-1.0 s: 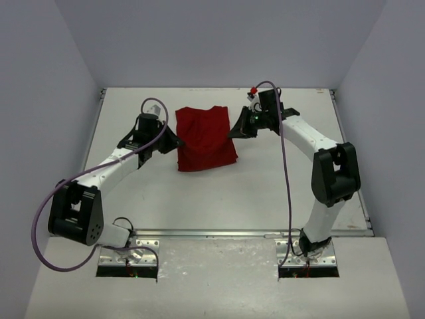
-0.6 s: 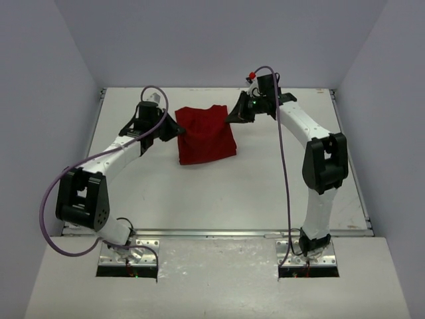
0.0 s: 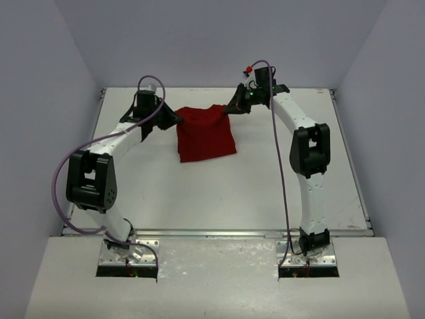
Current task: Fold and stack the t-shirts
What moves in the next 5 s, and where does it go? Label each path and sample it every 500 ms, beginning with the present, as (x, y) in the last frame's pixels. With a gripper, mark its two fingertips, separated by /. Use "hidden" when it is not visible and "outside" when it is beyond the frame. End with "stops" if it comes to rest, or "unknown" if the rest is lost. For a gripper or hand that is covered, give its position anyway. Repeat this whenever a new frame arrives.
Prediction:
red t-shirt: (205, 134) (206, 131) (206, 129) (205, 129) (207, 131) (215, 152) (220, 171) (222, 178) stops
robot's left gripper: (181, 119)/(181, 119) (183, 118)/(183, 118) (179, 115)/(179, 115) (163, 121)/(177, 108) (189, 142)/(192, 141) (188, 181)/(194, 179) (179, 162)/(195, 159) (187, 156)/(196, 156) (188, 164)/(195, 163) (190, 169)/(194, 169) (193, 163)/(193, 163)
robot's right gripper: (224, 111)/(224, 111) (222, 105)/(222, 105) (219, 103)/(220, 103) (216, 105)/(229, 107) (226, 133)/(230, 134) (238, 184)/(244, 185) (236, 164)/(249, 163) (237, 157)/(245, 155) (237, 162)/(246, 159) (238, 160)/(241, 160) (241, 160)/(241, 160)

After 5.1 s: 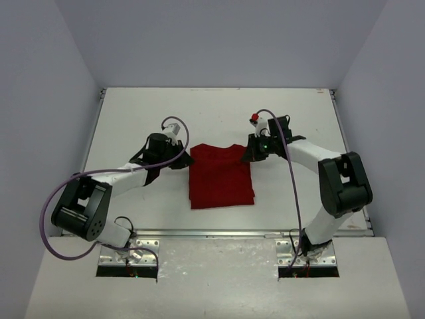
red t-shirt: (220, 177) (221, 175) (221, 172) (220, 169) (220, 169) (220, 168) (220, 167) (220, 167) (220, 168) (216, 169) (215, 169)
robot's left gripper: (193, 161)/(193, 161) (194, 159)/(194, 159) (196, 153)/(196, 153) (198, 144)/(198, 144) (197, 139)/(197, 139) (196, 142)/(196, 142) (192, 142)/(196, 140) (194, 131)/(194, 131) (193, 145)/(193, 145) (174, 155)/(191, 146) (163, 188)/(181, 177)
robot's right gripper: (241, 160)/(241, 160) (245, 152)/(245, 152) (246, 151)/(246, 151) (244, 141)/(244, 141) (243, 139)/(243, 139) (241, 138)/(241, 138) (247, 143)/(248, 143) (250, 136)/(250, 136) (249, 153)/(249, 153) (247, 150)/(257, 154) (237, 165)/(252, 165)

